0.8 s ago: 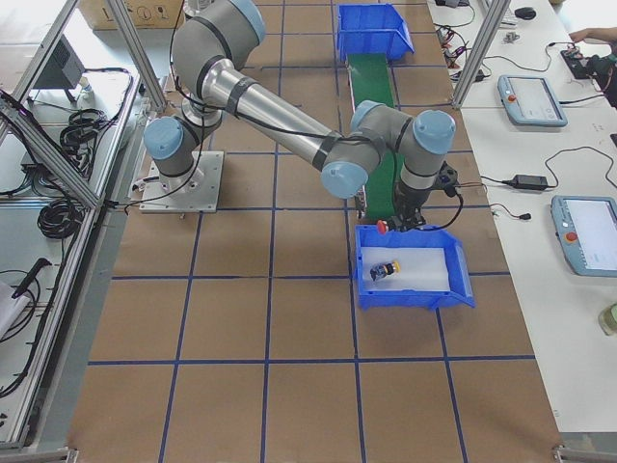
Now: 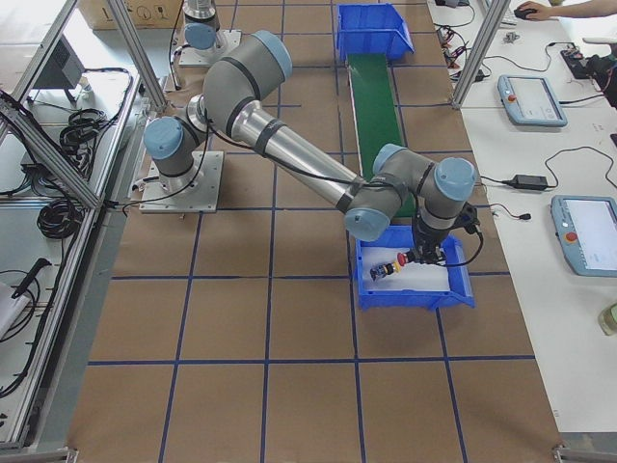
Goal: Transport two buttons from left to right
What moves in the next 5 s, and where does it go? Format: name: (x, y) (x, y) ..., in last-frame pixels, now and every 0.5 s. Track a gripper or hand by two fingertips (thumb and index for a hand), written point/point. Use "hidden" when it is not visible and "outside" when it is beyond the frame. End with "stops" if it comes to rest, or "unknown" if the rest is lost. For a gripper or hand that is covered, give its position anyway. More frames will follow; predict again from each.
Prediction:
red-capped push button: (412, 257) (419, 265) (422, 269) stops
robot gripper: (421, 262)/(419, 254) (428, 270)/(426, 261) (431, 274)/(429, 265) (430, 275)/(428, 266) (430, 276)/(428, 266) (431, 275)/(429, 265) (432, 274)/(429, 264) (437, 260)/(433, 249) (436, 225)/(432, 214) (427, 176)/(421, 165) (417, 128)/(410, 116)
human hand: (526, 17)/(515, 14) (527, 17)/(515, 14) (539, 23)/(529, 18) (559, 32)/(551, 26) (573, 39)/(565, 33) (576, 43)/(568, 40) (578, 47)/(571, 47) stops

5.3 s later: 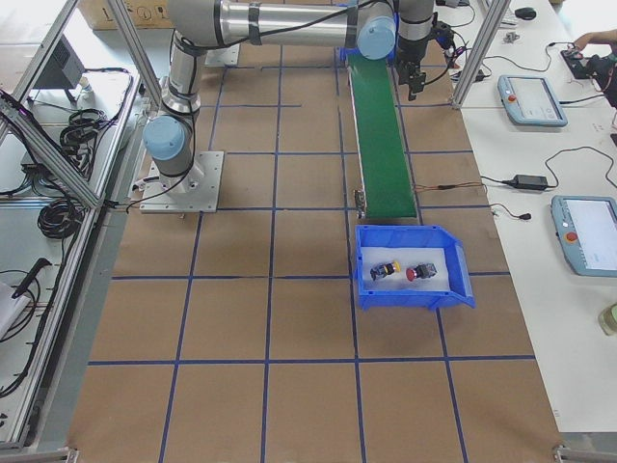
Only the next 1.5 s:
robot gripper: (412, 99)/(404, 88) (388, 96)/(382, 84) (365, 92)/(360, 81) (346, 89)/(343, 78)

